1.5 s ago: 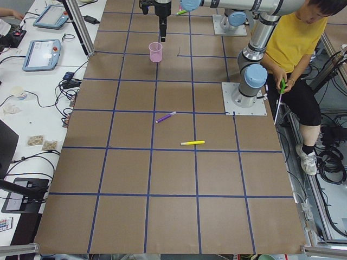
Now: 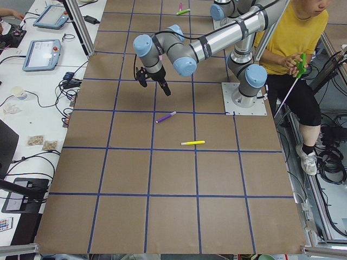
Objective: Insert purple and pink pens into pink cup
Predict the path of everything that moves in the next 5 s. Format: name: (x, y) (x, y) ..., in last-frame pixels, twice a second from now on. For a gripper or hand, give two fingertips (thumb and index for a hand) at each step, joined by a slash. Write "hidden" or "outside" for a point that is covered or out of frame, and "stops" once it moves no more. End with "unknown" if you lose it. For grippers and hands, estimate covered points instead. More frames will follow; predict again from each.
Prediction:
pink pen: (181, 6) (181, 6) (181, 6) (181, 6) (181, 6) hidden hidden hidden hidden (160, 28) hidden
green-handled reacher tool: (290, 89) (289, 90) (288, 92) (287, 93) stops
left gripper: (168, 96)/(170, 94) (165, 105)/(167, 102) (162, 113)/(164, 111) (159, 122)/(162, 119) (160, 123)/(163, 120) (161, 125)/(163, 122) (160, 126)/(162, 123) (159, 126)/(161, 124) (158, 125)/(159, 123) (156, 124)/(157, 121) (153, 115)/(155, 113)
right gripper: outside outside outside (176, 5)/(185, 5) (179, 8)/(183, 8) outside outside outside outside (160, 22)/(163, 22) (158, 27)/(161, 27)
hand of person in yellow on the left: (301, 58)/(299, 65) (302, 58)/(300, 66) (303, 59)/(301, 67) (304, 60)/(303, 68) (303, 63)/(302, 73) (303, 64)/(301, 73) (303, 64)/(301, 73) (303, 64)/(301, 73) (302, 63)/(301, 72) stops
hand of person in yellow on the right: (297, 67)/(293, 75) (296, 69)/(292, 76) (294, 70)/(291, 77) (293, 72)/(290, 79) (291, 76)/(288, 82) (291, 76)/(288, 82) (292, 76)/(290, 81) (295, 77)/(292, 81) stops

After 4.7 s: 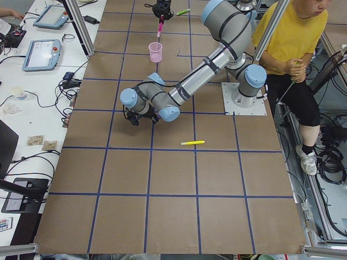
purple pen: hidden hidden hidden (158, 82) (155, 62) (151, 48) (147, 41) (152, 41) (153, 44) (154, 49) (155, 51)
pink pen: (160, 28) hidden hidden hidden (155, 53) stops
left gripper: (155, 123)/(157, 121) (153, 111)/(154, 108) (150, 98)/(151, 96) (148, 84)/(149, 81) (146, 63)/(147, 60) (142, 47)/(143, 45) (140, 38)/(141, 36) (145, 38)/(146, 36) (148, 41)/(149, 39) (149, 44)/(150, 41) (148, 48)/(149, 44)
right gripper: (160, 22)/(163, 22) (157, 29)/(160, 29) (154, 36)/(158, 36) (152, 42)/(156, 42) outside outside outside outside outside outside outside

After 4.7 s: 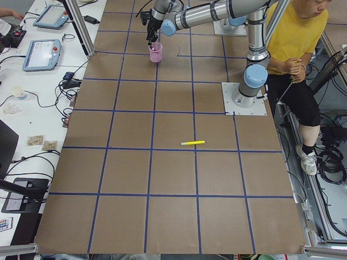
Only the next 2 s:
left gripper: (150, 45)/(151, 42) (147, 49)/(148, 45) (148, 51)/(149, 47) (156, 49)/(156, 47) (160, 49)/(160, 46)

